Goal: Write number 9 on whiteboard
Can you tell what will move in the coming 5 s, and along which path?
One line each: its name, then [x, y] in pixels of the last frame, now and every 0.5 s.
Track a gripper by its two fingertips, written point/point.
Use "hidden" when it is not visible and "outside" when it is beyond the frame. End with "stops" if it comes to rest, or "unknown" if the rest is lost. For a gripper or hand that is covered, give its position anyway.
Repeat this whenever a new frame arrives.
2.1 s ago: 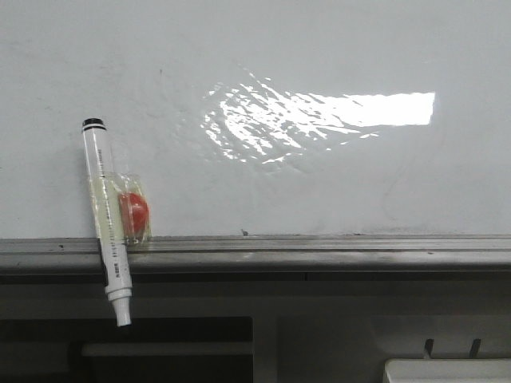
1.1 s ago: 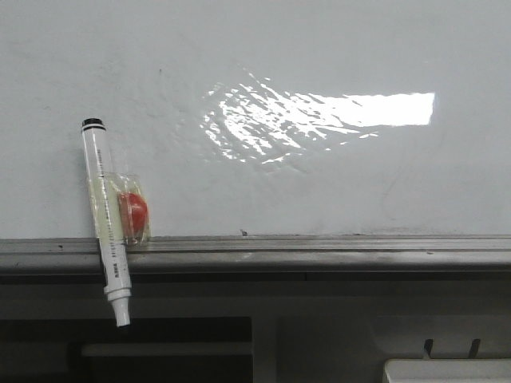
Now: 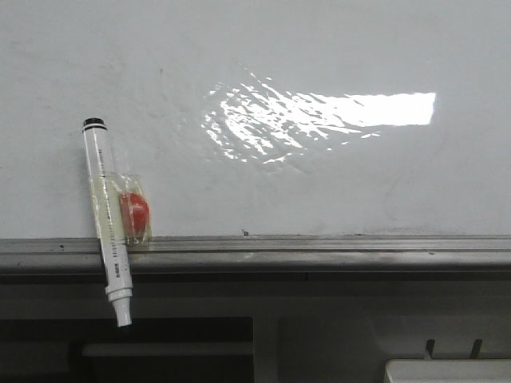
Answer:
white marker with taped red magnet: [111, 219] [111, 219] [111, 219] [111, 219] [111, 219] [111, 219] [111, 219] [111, 219] [111, 219] [111, 219] [114, 206]
left gripper: outside outside outside outside outside outside [101, 218]/[84, 209] [108, 263]/[91, 253] [126, 286]/[91, 267] [148, 290]/[89, 260] [143, 278]/[95, 257]

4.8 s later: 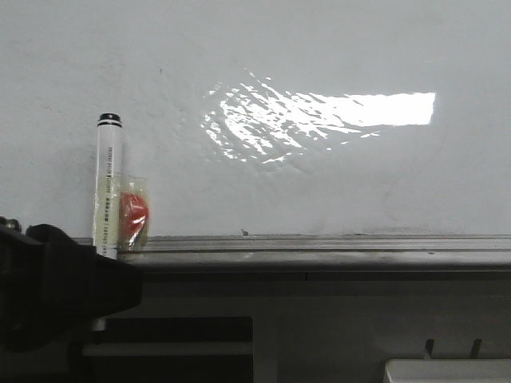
white marker with taped red magnet: [110, 218] [119, 188] [119, 161] [118, 134] [118, 117] [160, 73] [239, 11] [275, 11] [283, 13] [305, 58] [268, 82]
left gripper: [141, 287]/[89, 262] [148, 264]/[104, 249] [139, 245]/[109, 220] [130, 225]/[114, 191] [126, 218]/[115, 175] [79, 158]/[67, 121] [5, 57]/[0, 40] outside outside outside [145, 176]/[124, 137]
right gripper: outside outside outside outside [116, 48]/[196, 60] [125, 46]/[180, 59] outside outside outside [323, 43]/[353, 56] [276, 30]/[312, 45]

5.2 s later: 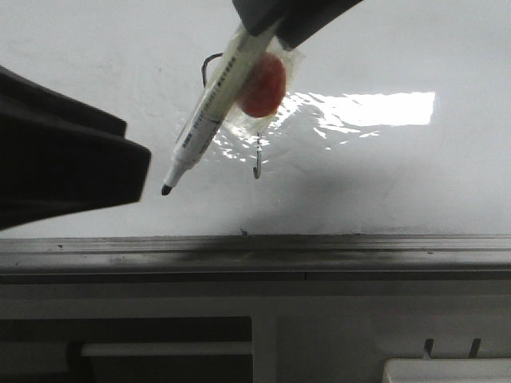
white marker with taped red magnet: [235, 80] [241, 111] [217, 108] [158, 89] [103, 75] [100, 99] [101, 111] [105, 114] stops
left gripper: [145, 176]/[124, 137] [206, 207]/[180, 169] [206, 202]/[171, 162] [164, 165]/[111, 119] [122, 132]/[57, 79] [120, 148]/[77, 90] [126, 147]/[85, 88] [132, 140]/[85, 81] outside outside outside
right gripper: [246, 21]/[286, 38] [252, 49]/[297, 69] [226, 40]/[274, 63] [194, 26]/[283, 68] [166, 14]/[297, 74] [165, 13]/[296, 74] [163, 15]/[297, 78] [174, 13]/[302, 67] [204, 4]/[313, 28] outside outside

